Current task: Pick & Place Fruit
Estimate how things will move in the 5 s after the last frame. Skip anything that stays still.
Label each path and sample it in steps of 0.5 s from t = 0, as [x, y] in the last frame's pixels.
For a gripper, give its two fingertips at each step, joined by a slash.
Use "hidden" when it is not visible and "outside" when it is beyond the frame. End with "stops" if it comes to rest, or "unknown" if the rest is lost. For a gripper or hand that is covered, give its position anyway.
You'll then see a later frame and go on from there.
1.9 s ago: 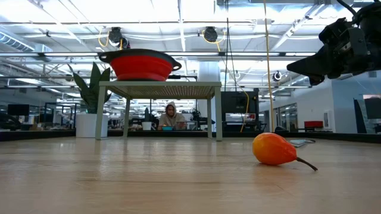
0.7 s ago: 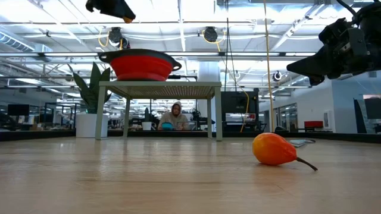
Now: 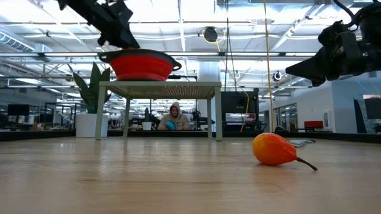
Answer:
robot's left gripper: [135, 49]/[138, 47] [133, 55]/[136, 53] [128, 66]/[132, 64] [127, 66]/[131, 65] [126, 67]/[132, 64] [132, 40]/[137, 36] [129, 0]/[129, 0] outside outside outside outside
robot's right gripper: [288, 87]/[288, 87] [288, 87]/[288, 87] [288, 88]/[288, 88] [288, 88]/[288, 88] [288, 88]/[288, 88] [288, 87]/[288, 87] [288, 86]/[287, 86] [291, 77]/[291, 77] [294, 60]/[294, 60] [283, 44]/[283, 44] [260, 15]/[260, 15]

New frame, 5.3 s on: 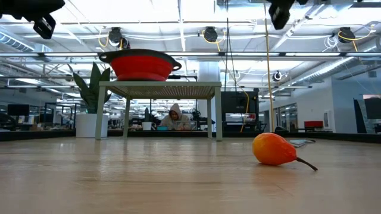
orange-red pear: [274, 149] [274, 149] [274, 149] [274, 149] [274, 149] [274, 149] [274, 149] [274, 149] [273, 149] [270, 149] [267, 149]
robot's left gripper: [64, 4]/[64, 4] [69, 16]/[69, 16] [77, 41]/[76, 40] [82, 52]/[81, 52] stops
robot's right gripper: outside outside outside outside [237, 11]/[237, 11] [247, 20]/[248, 35] outside/[234, 28] [226, 26]/[237, 57] [251, 89]/[254, 107] [258, 127]/[257, 134] [254, 140]/[253, 142]

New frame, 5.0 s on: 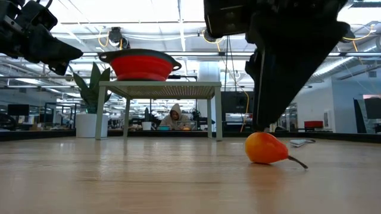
orange-red pear: [267, 149] [266, 149] [294, 148] [355, 154] [373, 158] [373, 159] [377, 164] [380, 167] [375, 162] [335, 138] [221, 31]
robot's right gripper: [254, 140]/[253, 142] [256, 142]/[253, 142] [241, 158]/[241, 155] [253, 139]/[251, 139] [349, 107]/[309, 115] [359, 132]/[323, 138] outside/[355, 195] outside/[360, 203] [355, 208]/[335, 198] [304, 175]/[296, 171] [189, 47]/[193, 55]

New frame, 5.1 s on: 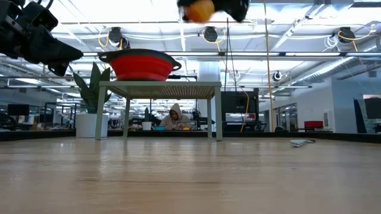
orange-red pear: [199, 10] hidden hidden hidden hidden hidden [168, 0] [164, 19] [160, 41] hidden hidden
robot's left gripper: [82, 55]/[81, 54] [82, 56]/[81, 54] [82, 56]/[81, 54] [82, 56]/[81, 54] [82, 56]/[81, 54] [84, 57]/[83, 56] [85, 57]/[84, 56] [86, 58]/[86, 57] stops
robot's right gripper: [179, 25]/[183, 33] outside outside outside outside outside outside [164, 9]/[167, 12] [154, 39]/[158, 41] [155, 52]/[159, 54] [156, 52]/[159, 54]

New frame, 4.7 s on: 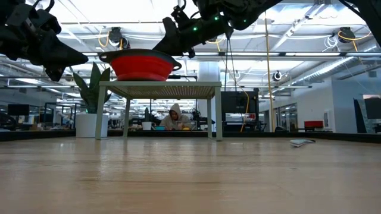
robot's right gripper: [155, 52]/[159, 54] [156, 52]/[159, 54] [155, 52]/[159, 54] [153, 49]/[160, 52] [168, 9]/[172, 12] outside [214, 16]/[214, 16] [260, 45]/[260, 45] [267, 51]/[270, 52] [288, 58]/[291, 58] [298, 77]/[302, 77]

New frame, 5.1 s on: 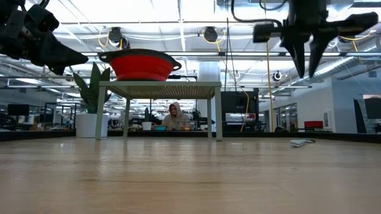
small flat grey tool: [301, 143] [301, 143] [301, 143] [301, 143] [302, 143] [303, 137] [277, 107] [251, 77] [223, 30] hidden hidden
robot's right gripper: [302, 83]/[308, 83] [306, 104]/[328, 102] [293, 128]/[320, 129] [285, 148]/[309, 154] [294, 152]/[309, 155] [301, 154]/[305, 154] [292, 139]/[294, 140] [260, 106]/[263, 108] [221, 36]/[221, 39] outside outside

